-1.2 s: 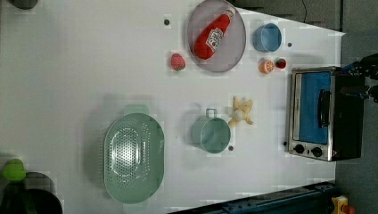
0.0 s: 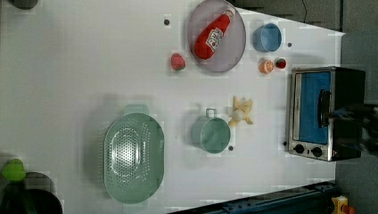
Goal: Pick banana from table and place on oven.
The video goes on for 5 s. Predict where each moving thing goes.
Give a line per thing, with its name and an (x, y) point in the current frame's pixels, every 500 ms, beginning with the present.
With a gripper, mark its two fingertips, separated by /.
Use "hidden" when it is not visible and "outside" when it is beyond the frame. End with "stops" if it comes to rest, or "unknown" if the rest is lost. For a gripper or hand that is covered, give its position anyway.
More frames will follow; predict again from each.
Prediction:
peeled toy banana: (241, 112) (241, 112) (241, 112) (239, 115) (239, 118) (267, 119) (308, 120) (345, 121) (355, 122) (365, 123) (367, 125)
black robot gripper: (326, 115)/(338, 142) (274, 110)/(289, 131) (253, 107)/(266, 127) (238, 110)/(250, 127) (234, 113)/(243, 122) (262, 114)/(269, 121) (303, 113)/(311, 122) (340, 113)/(349, 123) (350, 115)/(359, 125) (360, 117)/(368, 127) (363, 119)/(371, 129)

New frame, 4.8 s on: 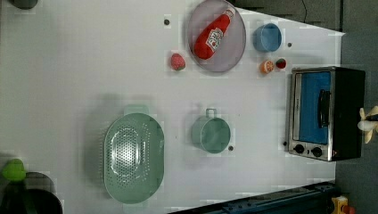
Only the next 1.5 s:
peeled toy banana: (371, 124) (363, 124) (358, 123) (352, 122)

